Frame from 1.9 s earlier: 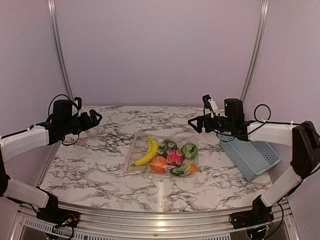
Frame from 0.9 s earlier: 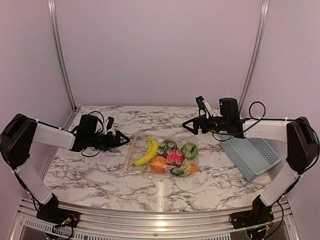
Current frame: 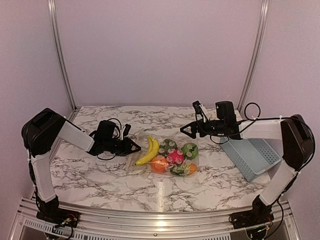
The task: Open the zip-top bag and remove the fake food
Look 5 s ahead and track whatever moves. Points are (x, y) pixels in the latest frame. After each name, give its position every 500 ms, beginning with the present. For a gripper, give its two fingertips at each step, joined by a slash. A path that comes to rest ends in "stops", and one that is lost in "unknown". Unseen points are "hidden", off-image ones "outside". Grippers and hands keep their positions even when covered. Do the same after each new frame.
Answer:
clear zip-top bag: (163, 155) (160, 148) (149, 132) (128, 122) (126, 129) (133, 141) (135, 141) stops
yellow toy bananas: (150, 152) (151, 146) (146, 130) (130, 119) (130, 130) (135, 144) stops
toy orange: (159, 164) (158, 159) (148, 147) (124, 137) (123, 142) (131, 151) (131, 151) (128, 151) stops
red toy apple: (175, 157) (174, 156) (163, 147) (136, 138) (129, 148) (132, 158) stops
small toy watermelon: (190, 151) (188, 149) (173, 139) (146, 129) (144, 143) (152, 157) (153, 157) (155, 160) stops
dark green toy pepper: (168, 148) (169, 144) (160, 134) (138, 126) (140, 140) (149, 154) stops
green and orange toy mango: (183, 170) (179, 168) (165, 159) (131, 149) (118, 152) (119, 158) (120, 158) (121, 158) stops
robot's left gripper: (138, 150)/(140, 149) (139, 136)/(139, 136) (133, 116)/(133, 116) (122, 105)/(122, 105) (123, 110)/(123, 110) (133, 131)/(133, 131) (132, 125)/(132, 125) (132, 123)/(132, 123) (132, 110)/(138, 130) (145, 96)/(152, 119) (161, 108)/(164, 120)
robot's right gripper: (181, 130)/(190, 126) (182, 125)/(191, 121) (183, 120)/(191, 115) (182, 119)/(190, 113) (180, 118)/(186, 111) (167, 131)/(169, 119) (164, 129)/(165, 118) (162, 122)/(162, 116) (160, 119)/(160, 119) stops

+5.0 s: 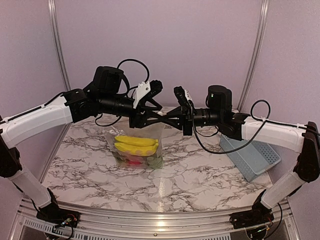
clear zip-top bag: (136, 142) (135, 142) (135, 141) (141, 136) (147, 133) (150, 132) (147, 135) (147, 135) (147, 135) (135, 130) (117, 122)
yellow toy bananas: (137, 145) (136, 145) (135, 145) (141, 143) (149, 140) (153, 137) (151, 139) (150, 139) (149, 139) (140, 134) (122, 127)
toy orange: (127, 152) (127, 152) (127, 152) (132, 151) (139, 149) (143, 147) (142, 149) (142, 149) (141, 149) (136, 148) (118, 141)
red toy apple: (134, 160) (134, 160) (134, 159) (139, 159) (146, 160) (150, 160) (149, 161) (148, 161) (147, 161) (144, 156) (122, 146)
small toy watermelon: (155, 161) (155, 161) (155, 161) (158, 160) (164, 159) (168, 160) (167, 160) (167, 160) (167, 160) (160, 147) (136, 134)
dark green toy pepper: (149, 156) (149, 156) (149, 156) (154, 153) (160, 151) (163, 150) (161, 152) (160, 152) (160, 152) (153, 143) hidden
green and orange toy mango: (122, 160) (122, 160) (122, 160) (124, 159) (130, 158) (134, 156) (133, 158) (132, 158) (132, 158) (128, 158) (110, 149)
robot's left gripper: (161, 109)/(164, 120) (161, 113)/(161, 115) (148, 113)/(148, 115) (126, 109)/(127, 111) (114, 108)/(115, 109) (108, 109)/(114, 117) (117, 89)/(124, 99) (134, 101)/(137, 110) (137, 108)/(138, 112) (128, 106)/(128, 106) (105, 94)/(105, 94)
robot's right gripper: (160, 120)/(160, 119) (159, 119)/(159, 119) (160, 117)/(160, 117) (170, 112)/(170, 112) (178, 107)/(178, 107) (178, 106)/(178, 106) (169, 111)/(169, 111) (169, 111)/(169, 111) (170, 110)/(170, 110) (160, 100)/(160, 100) (129, 87)/(129, 87)

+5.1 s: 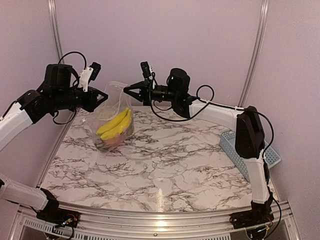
clear zip-top bag: (111, 119) (125, 132) (139, 137) (143, 138) (145, 141) (149, 145) (149, 147) (148, 148) (146, 150) stops
yellow toy bananas: (115, 125) (129, 135) (144, 142) (150, 142) (153, 144) (157, 148) (159, 151) (159, 153) (158, 154) stops
toy orange: (112, 139) (120, 148) (131, 150) (136, 153) (140, 154) (142, 156) stops
red toy apple: (114, 143) (116, 147) (121, 147) (124, 148) (126, 149) stops
small toy watermelon: (127, 130) hidden hidden (131, 136) (132, 136) (133, 136) hidden hidden hidden hidden hidden
dark green toy pepper: hidden hidden (137, 136) (140, 137) (142, 139) (143, 142) (144, 144) stops
green and orange toy mango: (103, 145) (109, 152) (117, 156) (123, 158) (125, 159) (127, 161) stops
robot's left gripper: (107, 97)/(107, 97) (134, 114)/(134, 114) (153, 117)/(153, 117) (160, 119)/(160, 119) (157, 121)/(157, 121) (158, 128)/(158, 128) (163, 136)/(163, 136) (167, 137)/(167, 137) (168, 140)/(168, 140) (167, 144)/(167, 144) (166, 147)/(166, 147)
robot's right gripper: (125, 90)/(125, 90) (142, 110)/(144, 108) (169, 116)/(174, 115) (161, 134)/(166, 135) (170, 135)/(170, 135) (182, 148)/(182, 148) (183, 133)/(188, 131) (171, 140)/(174, 136) (167, 147)/(171, 142) (171, 152)/(174, 146) (171, 151)/(173, 146)

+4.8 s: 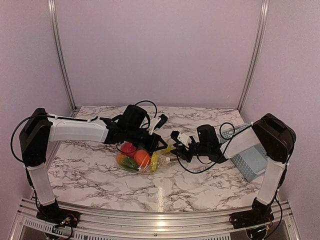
yellow toy bananas: (158, 155) (156, 156) (153, 156) (157, 145) (167, 141) (176, 128) (215, 117) (233, 122) (236, 131) (237, 136) (233, 133)
light blue perforated basket: (250, 152) (250, 152) (250, 152) (250, 152) (250, 152) (250, 152) (250, 152) (248, 152) (246, 150) (243, 147) (239, 141)
robot's left gripper: (166, 147)/(166, 147) (165, 148)/(165, 148) (164, 148)/(164, 148) (162, 144)/(162, 144) (160, 142)/(161, 142) (152, 142)/(152, 142) stops
robot's right gripper: (172, 151)/(174, 146) (170, 152)/(172, 147) (168, 151)/(168, 151) (173, 144)/(173, 143) (184, 142)/(184, 142) (193, 132)/(193, 131) (230, 121)/(230, 121) (249, 141)/(249, 141) (255, 152)/(255, 152) (242, 143)/(242, 143) (238, 130)/(238, 130)

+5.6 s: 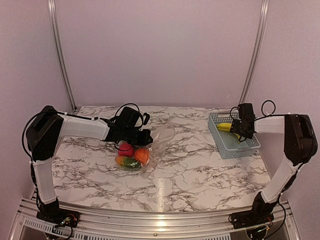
clear zip-top bag: (144, 148) (142, 147) (142, 148) (139, 149) (136, 150) (136, 151) (134, 153) (136, 153) (141, 153) (143, 153) (143, 154)
toy orange: (142, 156) (141, 156) (140, 158) (139, 159) (139, 159) (139, 160) (136, 161) (138, 161) (145, 159) (149, 160) (150, 160)
red toy apple: (126, 150) (125, 150) (125, 150) (124, 150) (123, 150) (122, 150) (122, 150) (125, 150) (132, 150) (138, 151) (139, 151)
dark green toy pepper: (142, 143) (140, 143) (140, 143) (140, 143) (141, 143) (142, 144) (143, 146) (144, 146) (148, 144) (151, 145) (151, 145)
green and orange toy mango: (128, 163) (126, 162) (125, 162) (123, 162) (122, 162) (122, 162) (120, 163) (122, 164) (129, 165) (133, 166) (133, 166)
robot's left gripper: (151, 141)/(152, 141) (152, 139)/(152, 139) (153, 136)/(153, 136) (151, 136)/(151, 136) (147, 131)/(147, 131) (124, 129)/(132, 127) (110, 143)/(121, 140) (115, 154)/(123, 152) (126, 155)/(126, 155) (133, 158)/(133, 158) (123, 156)/(123, 155)
robot's right gripper: (235, 128)/(247, 132) (206, 117)/(223, 118) (172, 118)/(185, 114) (158, 136)/(164, 133) (155, 151)/(160, 145) (154, 155)/(161, 146) (151, 165)/(155, 155) (152, 166)/(155, 156) (152, 166)/(156, 154) (150, 168)/(154, 155) (152, 169)/(156, 158)

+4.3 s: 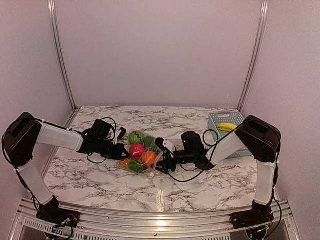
clear zip-top bag: (143, 153) (143, 154) (144, 153) (143, 150) (143, 150) (140, 152) (136, 153) (133, 153) (137, 153) (140, 153) (140, 152)
toy orange: (149, 160) (150, 160) (149, 160) (148, 156) (148, 155) (143, 157) (142, 158) (143, 159) (151, 158) (159, 156) (163, 154)
small toy watermelon: (137, 139) (137, 140) (136, 139) (131, 138) (130, 137) (130, 138) (130, 138) (132, 139) stops
dark green toy pepper: (150, 145) (151, 145) (150, 145) (147, 142) (145, 140) (144, 142) (144, 144) (144, 145) (146, 145) stops
green and orange toy mango: (133, 166) (134, 167) (131, 165) (132, 163) (133, 163) (129, 164) (128, 165) (127, 166) (128, 165) stops
robot's left gripper: (129, 156)/(129, 156) (130, 157)/(130, 157) (122, 154)/(122, 154) (122, 154)/(122, 154) (122, 154)/(122, 154) (123, 154)/(123, 154) (123, 155)/(123, 155) (124, 155)/(124, 155) (120, 153)/(120, 153) stops
robot's right gripper: (151, 167)/(156, 154) (149, 168)/(154, 155) (160, 173)/(164, 163) (163, 155)/(166, 151) (165, 152)/(169, 149) (151, 161)/(155, 154) (145, 163)/(149, 152) (138, 165)/(144, 153) (149, 162)/(155, 152) (155, 160)/(163, 150) (158, 163)/(165, 155)

